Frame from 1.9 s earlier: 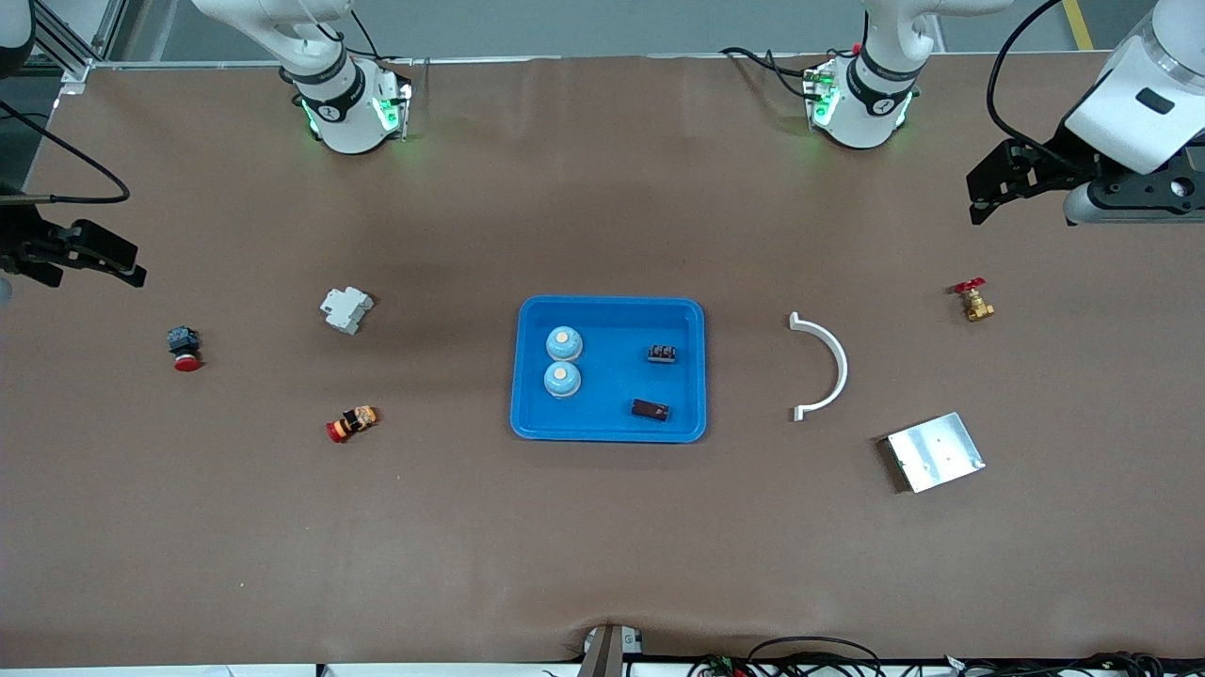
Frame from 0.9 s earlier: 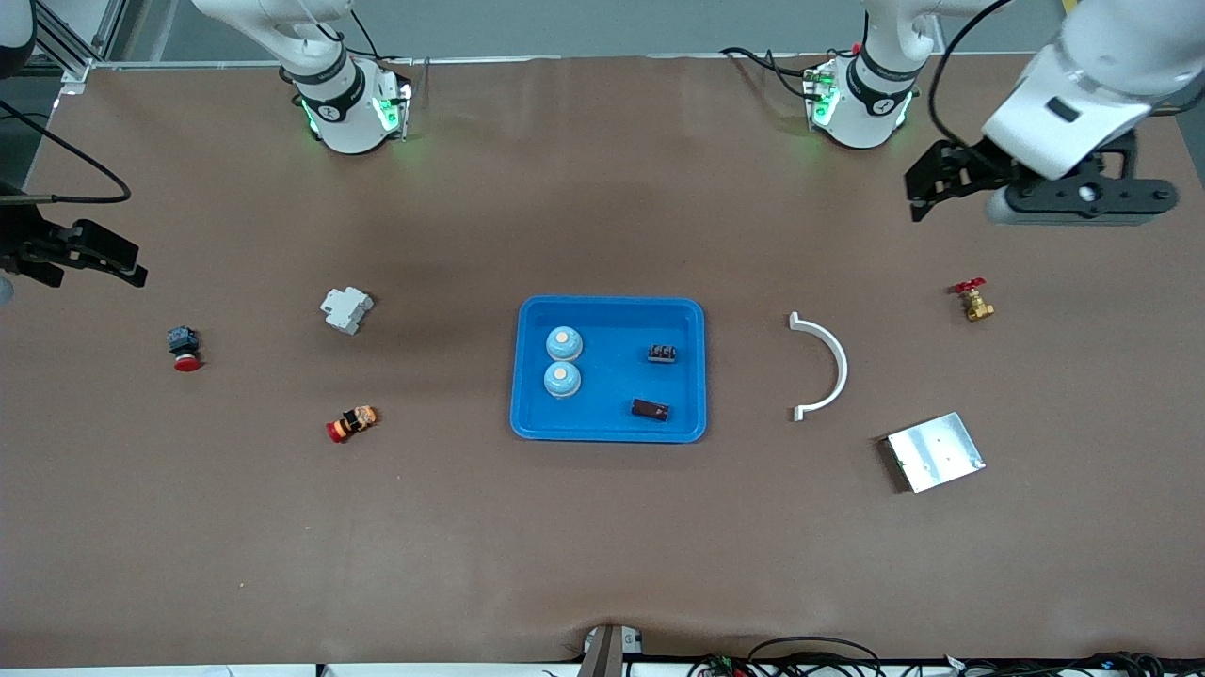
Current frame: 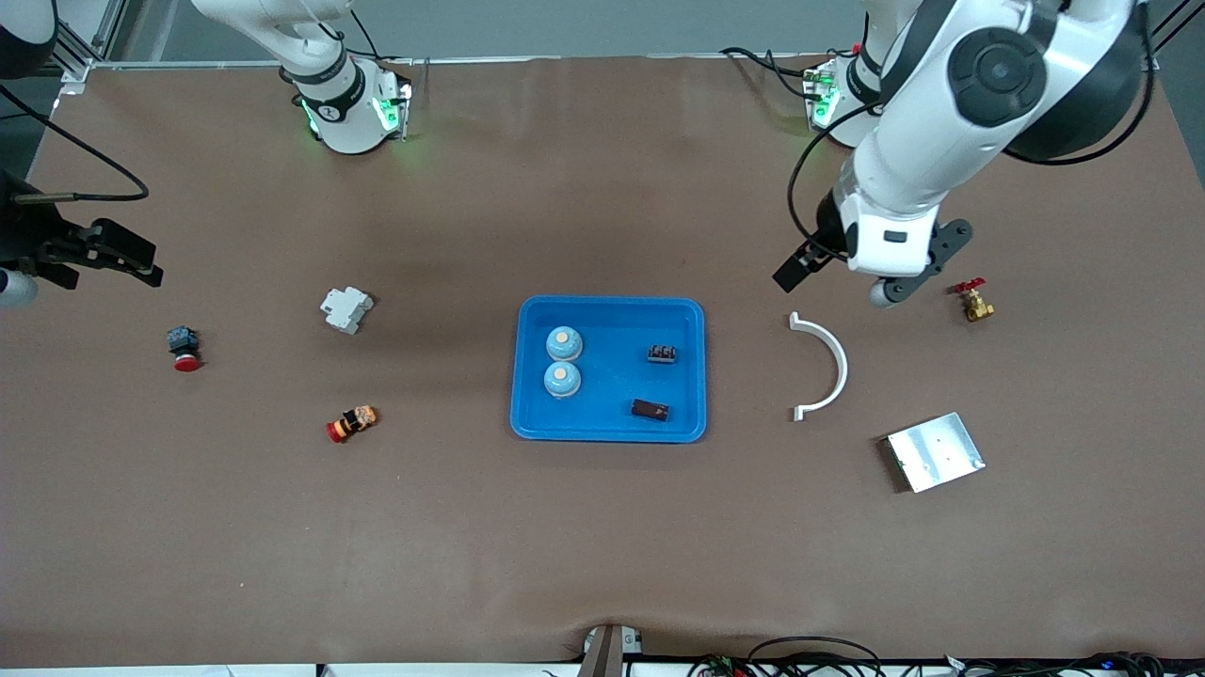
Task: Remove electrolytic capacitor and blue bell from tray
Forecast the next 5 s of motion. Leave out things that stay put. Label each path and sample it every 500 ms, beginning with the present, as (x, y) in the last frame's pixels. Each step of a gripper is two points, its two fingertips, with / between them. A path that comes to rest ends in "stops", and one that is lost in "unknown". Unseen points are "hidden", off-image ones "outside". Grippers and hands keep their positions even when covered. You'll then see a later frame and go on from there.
robot's left gripper: (785, 283)/(832, 243) (753, 291)/(788, 246) (711, 318)/(736, 272) (700, 346)/(720, 301) (678, 354)/(690, 308) (660, 364)/(670, 317) (658, 378)/(667, 332) (655, 381)/(664, 336) (650, 376)/(659, 335) (652, 366)/(655, 349) (651, 369)/(655, 352)
robot's right gripper: (79, 282)/(157, 279) (69, 281)/(146, 280) (69, 281)/(146, 280) (68, 281)/(146, 280) (66, 280)/(143, 280) (112, 287)/(188, 281) (296, 340)/(363, 336) (412, 361)/(468, 367) (474, 357)/(526, 367) (491, 367)/(539, 383) (524, 365)/(570, 384)

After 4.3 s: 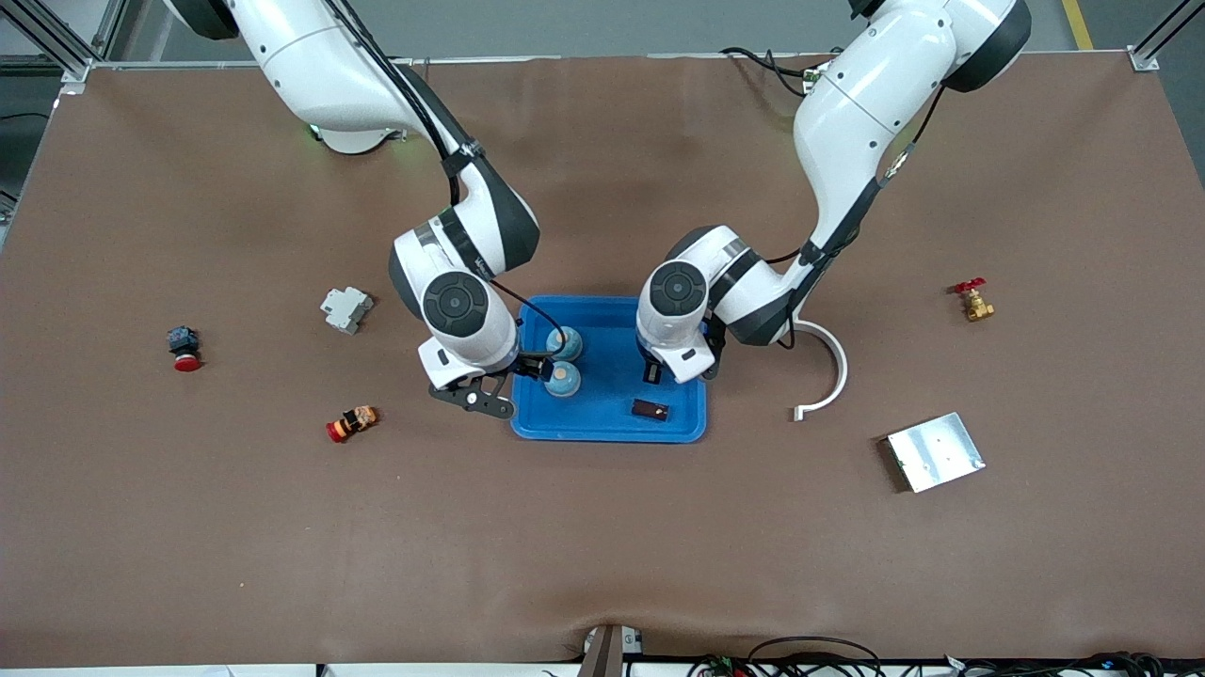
blue bell: (561, 378) (561, 378) (561, 378) (561, 378) hidden hidden hidden hidden (503, 399) (453, 408) (354, 427)
robot's left gripper: (651, 367)/(655, 346) (652, 366)/(655, 350) (659, 373)/(663, 355) (679, 368)/(688, 352) (714, 361)/(731, 351) (759, 357)/(778, 353) (776, 348)/(794, 348) (793, 353)/(811, 353) stops
robot's right gripper: (484, 359)/(534, 373) (513, 366)/(560, 384) (523, 367)/(568, 388) (534, 367)/(578, 387) (540, 364)/(584, 383) (540, 369)/(584, 387) (543, 369)/(587, 387) (552, 374)/(582, 386) (536, 381)/(568, 395) (434, 394)/(468, 409) (310, 429)/(346, 437)

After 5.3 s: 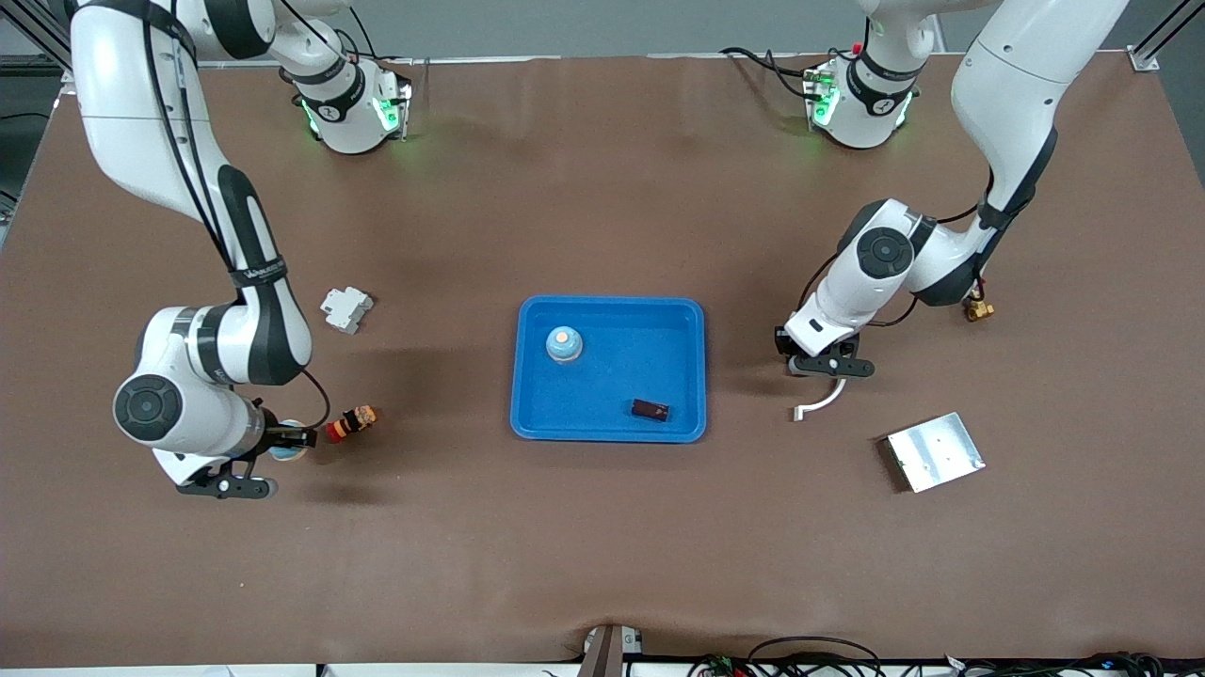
robot's left gripper: (788, 360)/(807, 362) (775, 362)/(821, 362) (776, 366)/(824, 365) (774, 370)/(823, 369) (760, 376)/(809, 365) (715, 376)/(751, 344) (692, 393)/(713, 349) (672, 414)/(687, 367) (665, 427)/(679, 380) (650, 425)/(665, 379) (648, 427)/(663, 382)
robot's right gripper: (267, 438)/(303, 441) (260, 430)/(295, 432) (252, 423)/(298, 427) (269, 427)/(321, 429) (393, 401)/(444, 410) (504, 342)/(553, 358) (523, 346)/(568, 363) (535, 339)/(580, 355) stops

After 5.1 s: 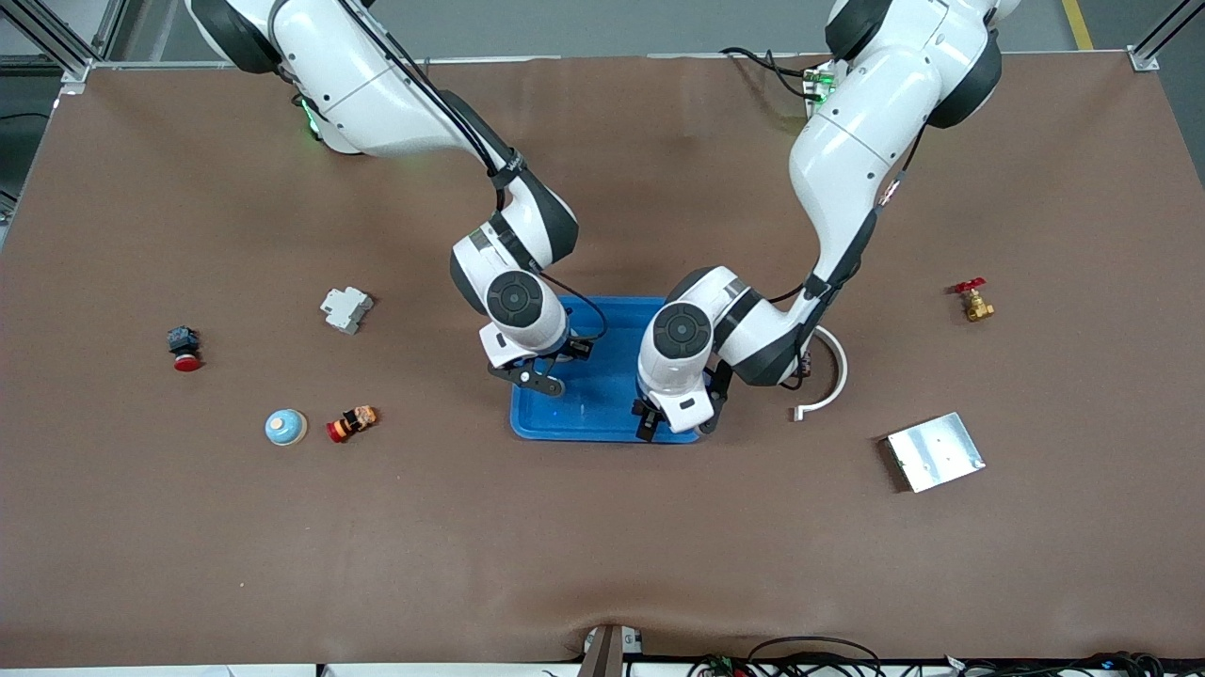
blue bell: hidden hidden hidden (407, 376) (291, 367) (226, 355) (228, 353) (236, 349) stops
robot's left gripper: (646, 427)/(662, 383) (643, 426)/(659, 382) (645, 413)/(651, 396) (655, 405)/(662, 389) (674, 393)/(686, 379) (723, 384)/(741, 373) (791, 361)/(812, 356) (822, 353)/(841, 352) (850, 357)/(869, 358) (863, 358)/(881, 359) (869, 360)/(887, 362)
robot's right gripper: (544, 341)/(575, 352) (545, 346)/(575, 357) (513, 351)/(544, 365) (389, 375)/(423, 387) (271, 368)/(307, 373) (201, 363)/(236, 362) (205, 358)/(238, 356) (201, 354)/(243, 353) (177, 367)/(226, 367) (163, 368)/(219, 373) (97, 300)/(162, 306)

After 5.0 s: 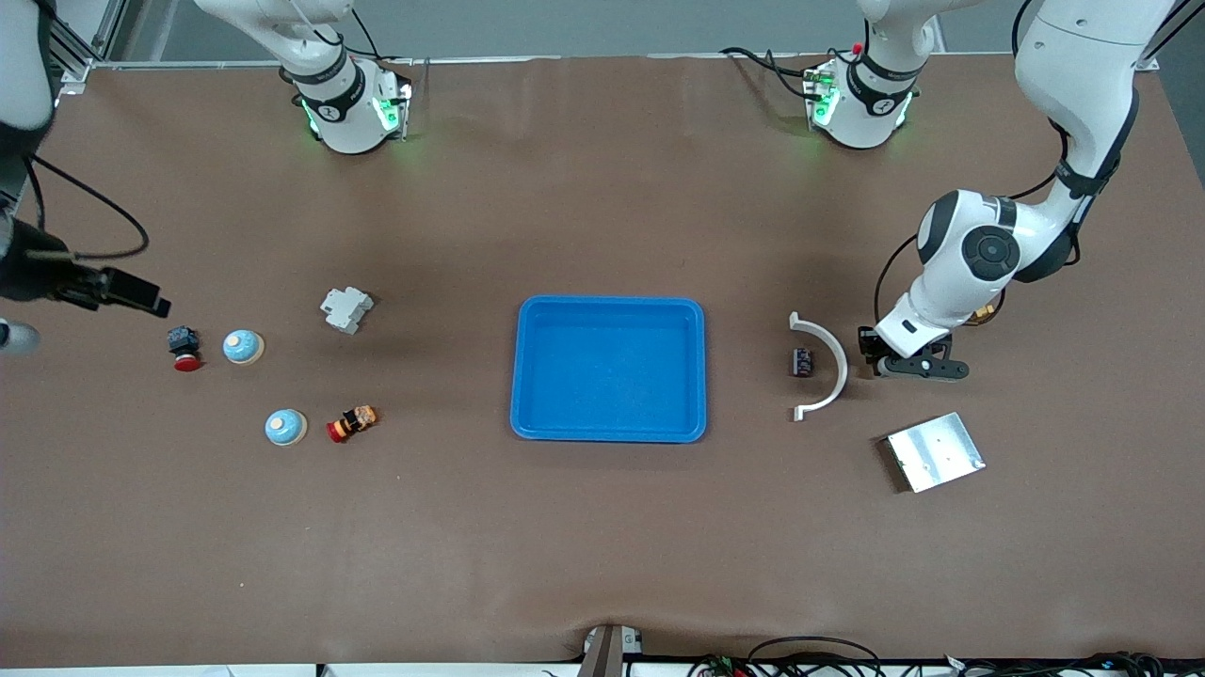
robot's left gripper: (869, 360)/(887, 361) (865, 362)/(883, 364) (865, 364)/(903, 368) (861, 367)/(910, 370) (863, 375)/(915, 377) (872, 387)/(928, 389) (915, 390)/(976, 392) (945, 390)/(1009, 392) (968, 373)/(1037, 375) (979, 365)/(1050, 367) (983, 342)/(1059, 344)
robot's right gripper: (102, 304)/(166, 310) (78, 292)/(154, 296) (82, 292)/(156, 296) (77, 290)/(152, 295) stops

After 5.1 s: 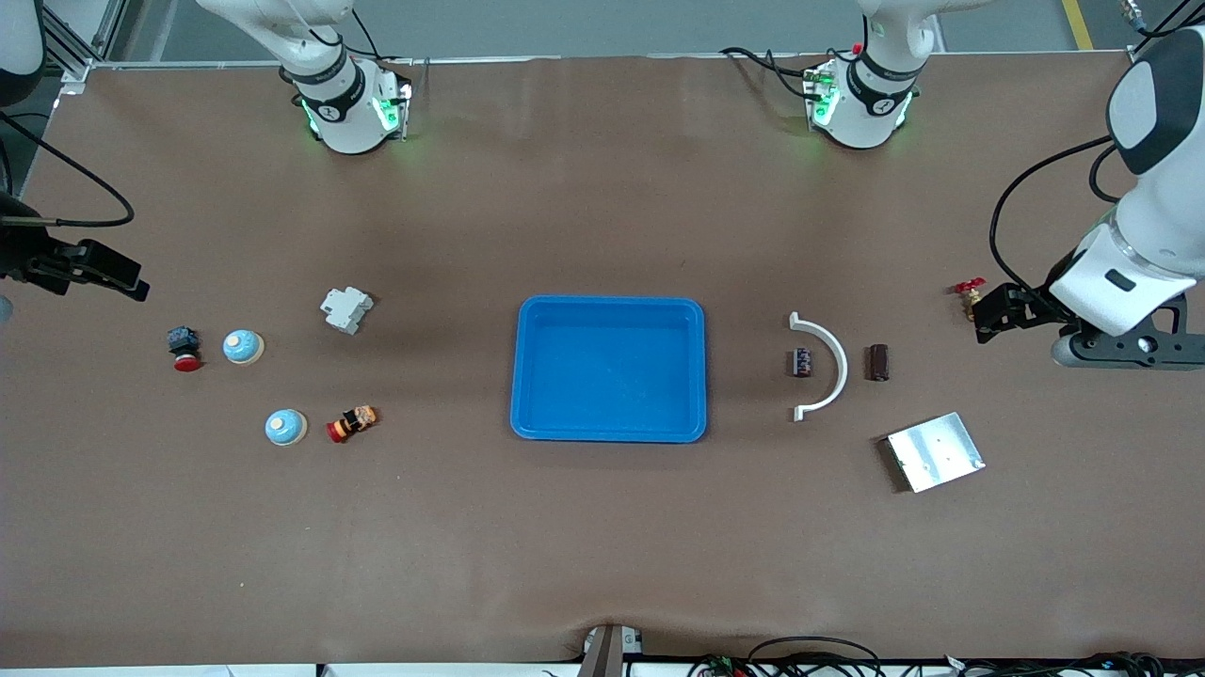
robot's left gripper: (982, 336)/(1059, 338) (1001, 300)/(1082, 302) (1016, 274)/(1099, 278) (1008, 256)/(1088, 258) (1009, 251)/(1090, 254) (1004, 247)/(1086, 251) (1001, 249)/(1083, 254) (1004, 256)/(1086, 261) (984, 258)/(1065, 264) stops

